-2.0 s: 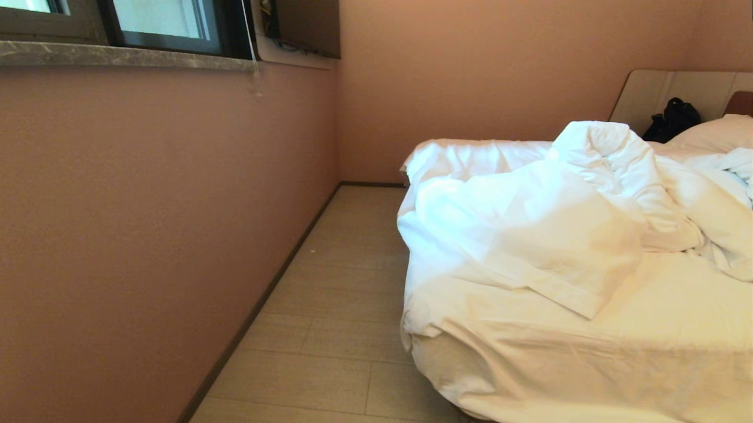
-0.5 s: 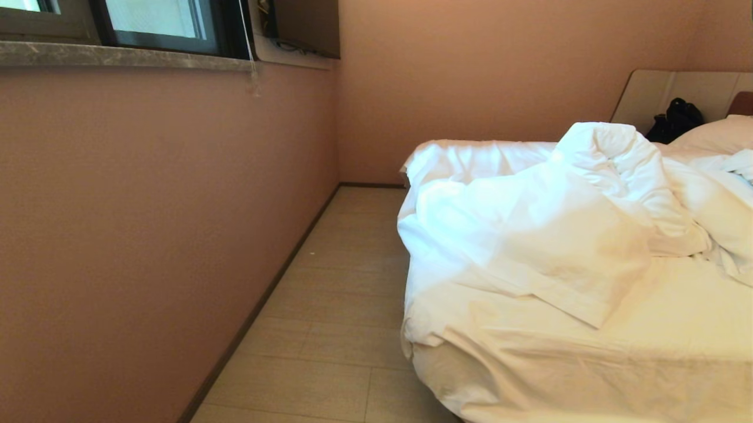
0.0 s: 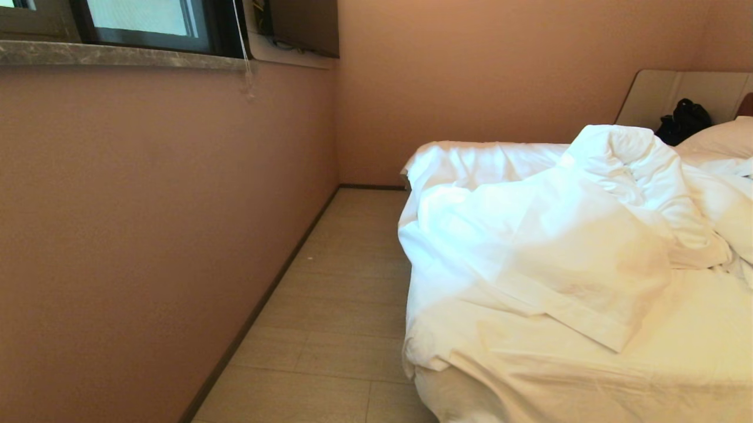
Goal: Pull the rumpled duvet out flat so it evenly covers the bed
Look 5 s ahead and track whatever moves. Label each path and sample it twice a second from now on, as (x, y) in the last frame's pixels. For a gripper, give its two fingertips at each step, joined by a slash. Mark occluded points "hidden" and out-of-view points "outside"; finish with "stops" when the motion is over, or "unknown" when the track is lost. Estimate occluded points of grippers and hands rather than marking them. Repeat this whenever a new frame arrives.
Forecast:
white duvet: (591, 227) (591, 227) (574, 228) (556, 229) (538, 231) (519, 232) (500, 234) (475, 237) (442, 238) (403, 240) (372, 241)

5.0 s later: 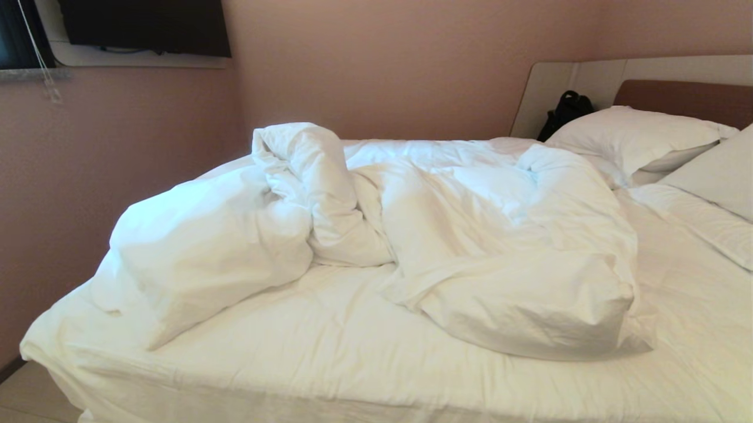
white duvet: (372, 241) (372, 236) (369, 236) (336, 237) stops
robot's right gripper: outside outside outside outside outside outside outside outside outside (682, 207)/(682, 207) (550, 208)/(550, 208)

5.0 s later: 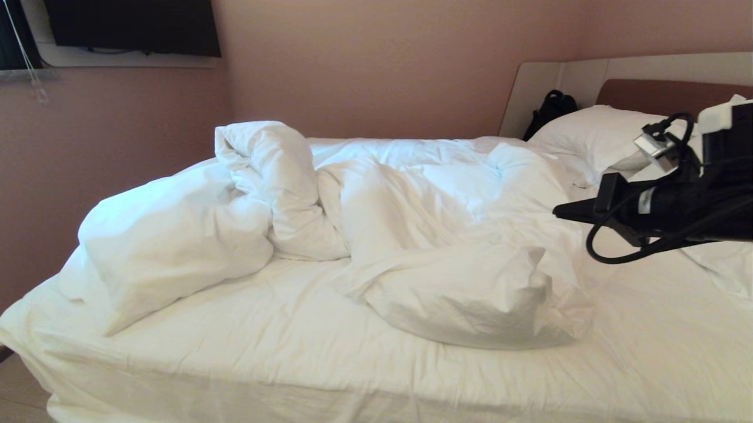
white duvet: (335, 239) (335, 239) (335, 239) (335, 239) (335, 239) (335, 239) (335, 239) (341, 235) (368, 226) (394, 221) (403, 222)
robot's right gripper: (550, 208)/(550, 208) (516, 232)/(530, 243) (515, 240)/(543, 264) (496, 235)/(529, 261) (471, 245)/(506, 269) (473, 256)/(499, 274) (490, 258)/(490, 258) (526, 225)/(526, 225) (673, 179)/(673, 179) outside outside

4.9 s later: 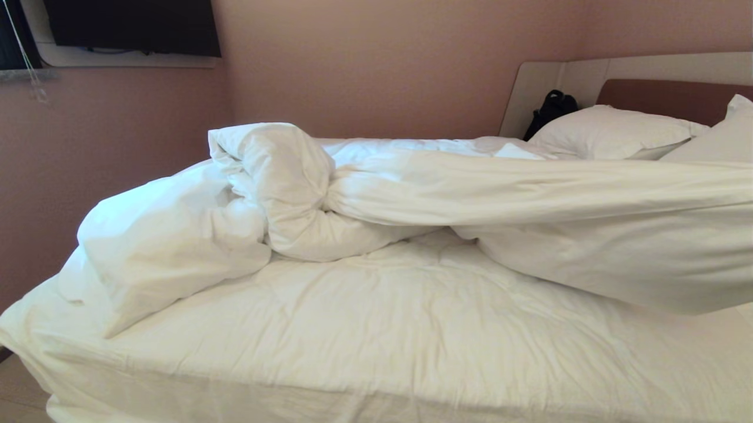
white duvet: (402, 221) (408, 227) (410, 226) (412, 233) (414, 238) (415, 236) (428, 255) stops
robot's right gripper: outside outside outside outside outside outside outside (744, 93)/(734, 159) (602, 119)/(604, 149) (499, 149)/(499, 149) (477, 188)/(477, 188)

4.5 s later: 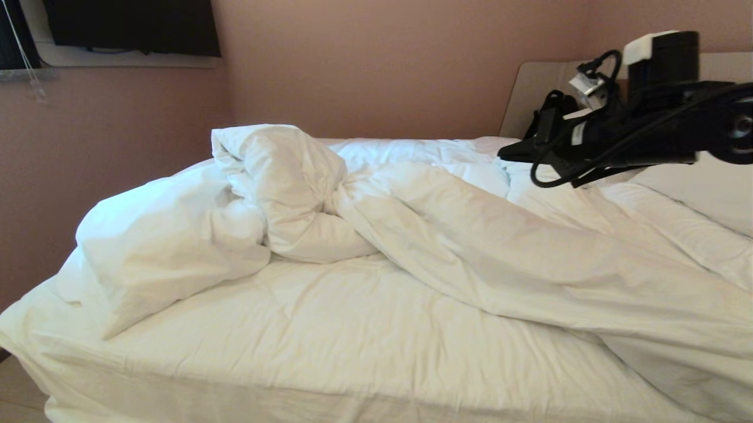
robot's right gripper: (495, 151)/(495, 151) (477, 189)/(477, 189) (480, 191)/(490, 194) (459, 195)/(489, 201) (442, 222)/(477, 226) (445, 240)/(472, 242) (462, 228)/(462, 228) (476, 200)/(476, 200) (518, 173)/(518, 173) (588, 187)/(589, 187) (623, 254)/(623, 254)

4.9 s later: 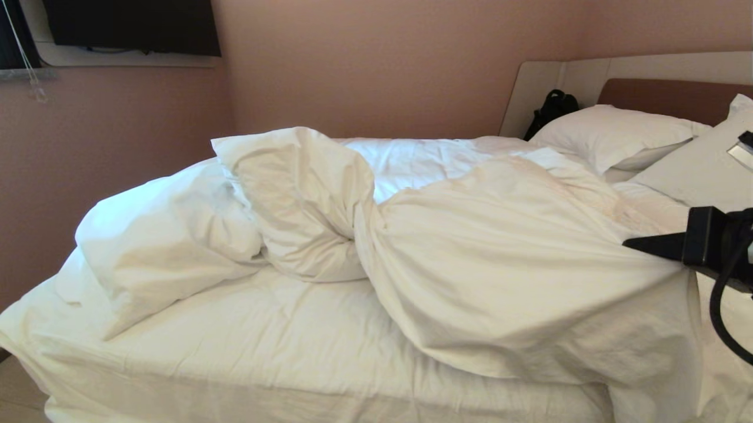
white duvet: (432, 266) (434, 270) (437, 275) (439, 280) stops
robot's right gripper: (617, 240)/(617, 240) (636, 278)/(645, 281) (625, 230)/(658, 246) (538, 167)/(557, 178) (455, 169)/(455, 169) (404, 193)/(404, 193) (379, 220)/(380, 220) (358, 235)/(369, 234) (341, 246)/(375, 240) (338, 268)/(378, 255) (348, 279)/(379, 268)

